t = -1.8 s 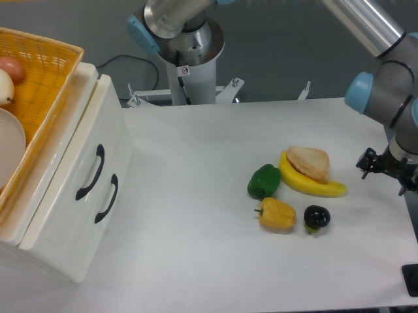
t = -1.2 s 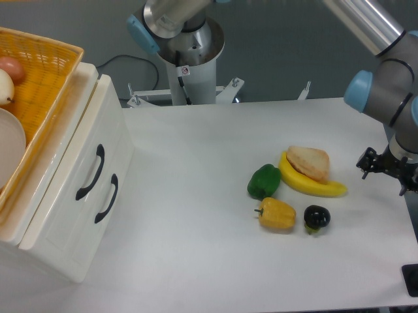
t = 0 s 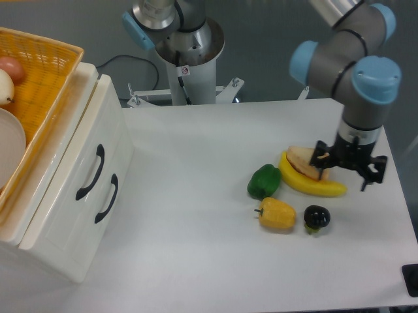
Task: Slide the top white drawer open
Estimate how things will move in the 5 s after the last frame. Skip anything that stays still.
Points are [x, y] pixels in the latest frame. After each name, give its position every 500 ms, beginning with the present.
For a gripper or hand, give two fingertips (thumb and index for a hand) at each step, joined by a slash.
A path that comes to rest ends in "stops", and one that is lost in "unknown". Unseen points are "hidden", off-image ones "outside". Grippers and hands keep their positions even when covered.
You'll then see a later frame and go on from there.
gripper: [362, 189]/[323, 178] [305, 180]/[265, 170] [242, 177]/[205, 166] [188, 179]/[150, 166] [162, 181]/[124, 166] [143, 179]/[103, 166] [138, 180]/[100, 167] [132, 180]/[94, 167] [131, 184]/[95, 171] [127, 184]/[94, 171] [124, 183]/[96, 173]

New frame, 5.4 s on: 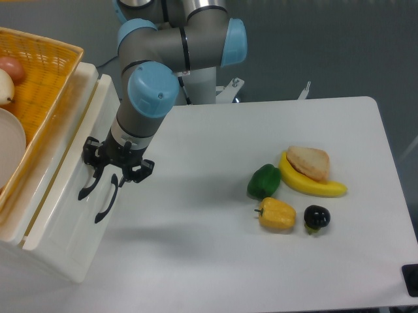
white top drawer with black handle: [46, 168] [49, 169] [53, 170] [56, 171] [62, 172] [69, 175] [80, 176] [89, 177] [99, 177] [110, 178] [114, 178]
human hand: outside outside outside outside outside outside [77, 310]/[41, 298] [72, 304]/[48, 278] stops
gripper: [121, 183]/[96, 174] [117, 182]/[99, 175] [115, 181]/[104, 177] [114, 180]/[107, 177] [119, 181]/[112, 178] [131, 185]/[124, 182] [142, 185]/[135, 183] [153, 186]/[146, 184] [167, 186]/[160, 184] [179, 187]/[172, 185] [189, 189]/[182, 188]

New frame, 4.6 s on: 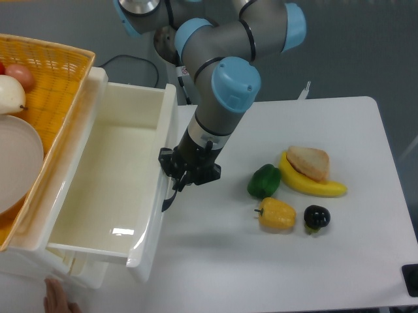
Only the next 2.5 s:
gripper: [182, 188]/[175, 186] [190, 189]/[183, 188] [204, 191]/[182, 185] [226, 190]/[188, 180] [274, 186]/[235, 175] [336, 182]/[298, 168]

